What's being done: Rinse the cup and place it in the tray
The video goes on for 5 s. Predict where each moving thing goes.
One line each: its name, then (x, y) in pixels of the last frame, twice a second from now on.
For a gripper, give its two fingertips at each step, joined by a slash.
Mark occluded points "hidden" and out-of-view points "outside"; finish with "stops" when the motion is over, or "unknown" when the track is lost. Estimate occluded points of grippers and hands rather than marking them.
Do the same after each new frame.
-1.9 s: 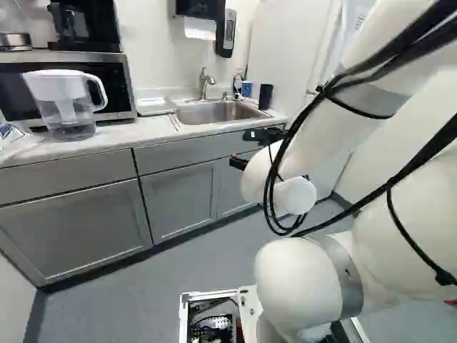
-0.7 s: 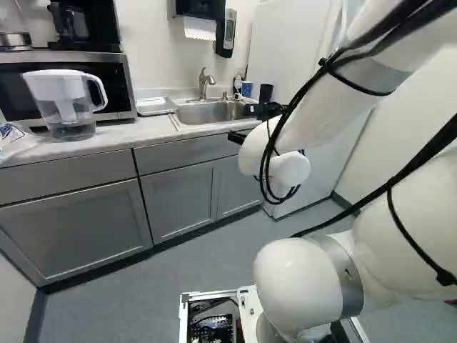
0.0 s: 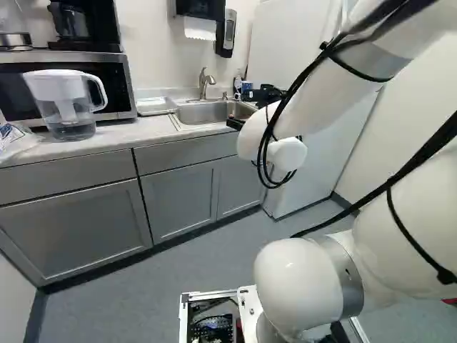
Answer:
black robot gripper: (228, 122)/(258, 117) (227, 114)/(257, 109) (226, 106)/(256, 102) (225, 100)/(256, 96) (224, 94)/(255, 91) (223, 89)/(254, 86) (222, 84)/(253, 81) (221, 77)/(252, 75) (221, 69)/(252, 67) stops

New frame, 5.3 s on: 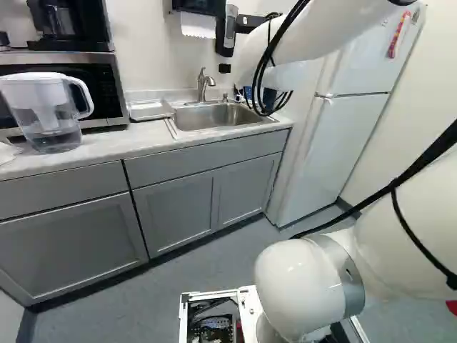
dark blue cup: (269, 99) (278, 102) (286, 104) (294, 107) (299, 109) (300, 112) (301, 114) stops
metal faucet handle: (201, 73) (207, 75) (213, 76) (218, 77) (221, 78) (218, 78) stops

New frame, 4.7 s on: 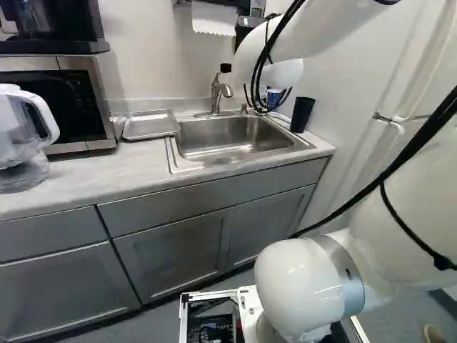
black robot gripper: (222, 68)/(252, 66) (223, 68)/(250, 66) (221, 70)/(246, 69) (218, 73)/(242, 71) (216, 76)/(239, 74) (216, 75)/(239, 74) (217, 74)/(239, 72) (216, 72)/(237, 71) stops

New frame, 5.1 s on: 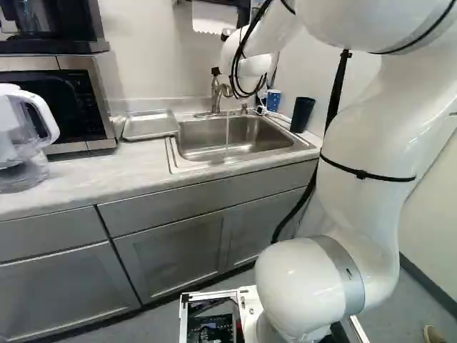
black robot gripper: (213, 71)/(236, 70) (214, 73)/(239, 72) (215, 79)/(242, 77) (219, 88)/(248, 86) (222, 94)/(251, 91) (225, 98)/(255, 96) (233, 97)/(263, 94) (241, 96)/(270, 93) (251, 94)/(280, 92) (261, 95)/(288, 93) (266, 96)/(293, 95)

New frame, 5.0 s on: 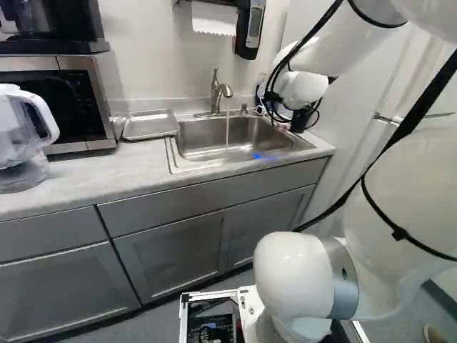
black robot gripper: (266, 96)/(293, 95) (270, 97)/(297, 96) (273, 98)/(300, 97) (276, 98)/(303, 97) (281, 97)/(307, 97) (284, 98)/(310, 98) (285, 98)/(311, 98) (285, 101)/(311, 101) (285, 105)/(312, 105) (286, 108)/(312, 108) (289, 109)/(311, 109)

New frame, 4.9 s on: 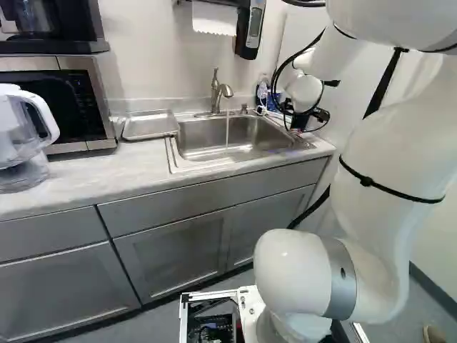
dark blue cup: (302, 115) (302, 115) (301, 114) (302, 111) (300, 108) (291, 103) (281, 104) (275, 106) (271, 110) (268, 116) (262, 116)
black robot gripper: (288, 109)/(311, 109) (291, 109)/(310, 109) (293, 108)/(309, 108) (293, 105)/(310, 105) (292, 101)/(308, 101) (283, 96)/(299, 96) (272, 98)/(289, 98) (266, 99)/(283, 99) (262, 104)/(279, 104) (259, 109)/(276, 109) (253, 110)/(271, 110)

